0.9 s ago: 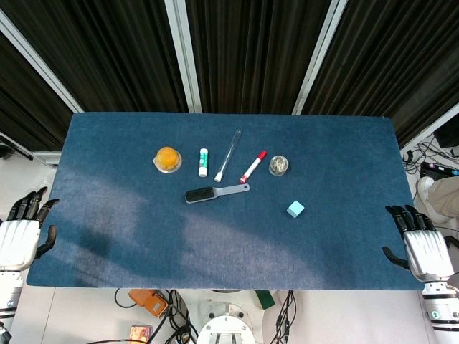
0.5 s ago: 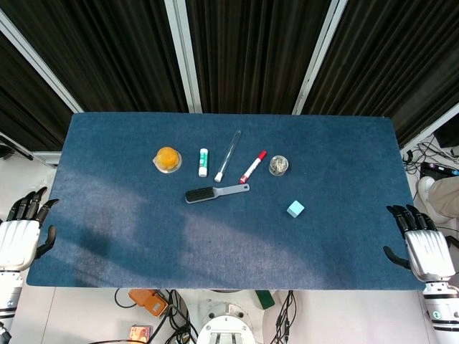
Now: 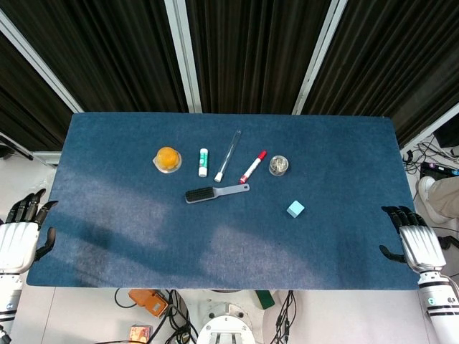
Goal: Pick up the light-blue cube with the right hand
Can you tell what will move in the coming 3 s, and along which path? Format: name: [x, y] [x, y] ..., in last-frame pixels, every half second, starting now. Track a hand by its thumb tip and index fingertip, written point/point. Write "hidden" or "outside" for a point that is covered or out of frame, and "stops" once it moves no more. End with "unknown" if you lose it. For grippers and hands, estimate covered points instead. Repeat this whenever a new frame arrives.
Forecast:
light-blue cube: [296, 209] [296, 209] [296, 209] [294, 209] [292, 207] [287, 202] [307, 183]
right robot hand: [381, 247]/[382, 208] [354, 233]/[351, 204] [326, 222]/[323, 197] [304, 215]/[301, 194] [293, 214]/[293, 198] [288, 209]/[288, 193] [308, 192]/[309, 174]

